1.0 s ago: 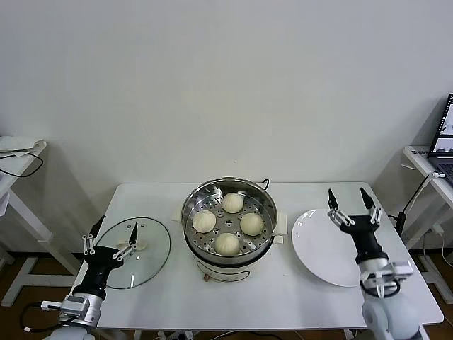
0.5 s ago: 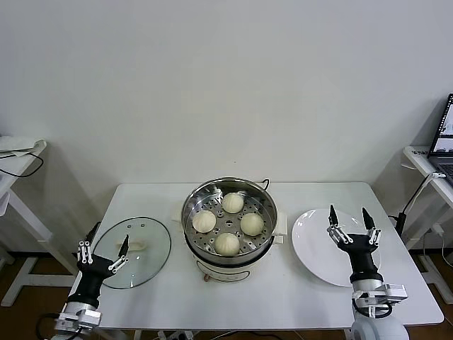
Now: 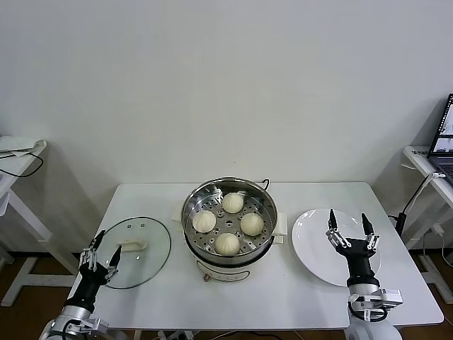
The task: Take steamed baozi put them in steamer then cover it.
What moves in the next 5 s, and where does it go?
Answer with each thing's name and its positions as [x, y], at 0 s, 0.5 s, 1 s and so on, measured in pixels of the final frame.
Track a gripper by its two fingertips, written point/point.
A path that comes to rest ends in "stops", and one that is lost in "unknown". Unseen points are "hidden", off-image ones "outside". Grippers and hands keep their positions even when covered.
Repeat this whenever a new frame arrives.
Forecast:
glass lid with white handle: [131, 253] [131, 253] [131, 253] [131, 253] [129, 251] [125, 247] [120, 243] [111, 227] [136, 217] [176, 214] [200, 214]
robot's left gripper: [109, 239]/[127, 255] [120, 247]/[130, 264] [125, 244]/[133, 260] [130, 235]/[137, 251] [132, 228]/[139, 243] [137, 235]/[140, 240] [127, 228]/[129, 230] [106, 208]/[108, 210] [137, 196]/[139, 198] [180, 192]/[181, 195] [206, 191]/[207, 194]
robot's right gripper: [371, 224]/[341, 219] [372, 226]/[342, 220] [373, 228]/[344, 222] [376, 230]/[346, 224] [375, 232]/[345, 227] [376, 233]/[346, 228] [376, 231]/[346, 226] [378, 228]/[348, 223] [383, 230]/[352, 224] [384, 233]/[353, 227] [383, 234]/[352, 228]

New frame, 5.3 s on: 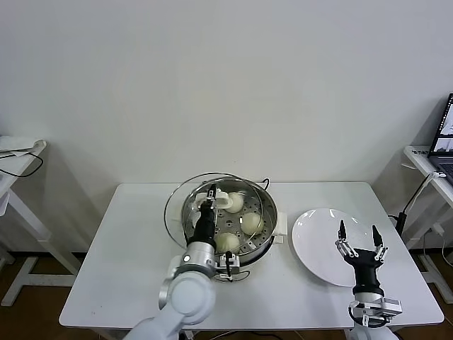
glass lid with white handle: [213, 214] [227, 211] [230, 212] stops
robot's left gripper: [218, 193]/[218, 196] [231, 190]/[231, 193] [235, 191]/[236, 194] [233, 191]/[234, 194] [236, 195]/[236, 198] [235, 196]/[235, 199] [236, 197]/[236, 200] [236, 193]/[236, 202] [233, 194]/[233, 213] [201, 192]/[210, 213] [138, 197]/[170, 213]

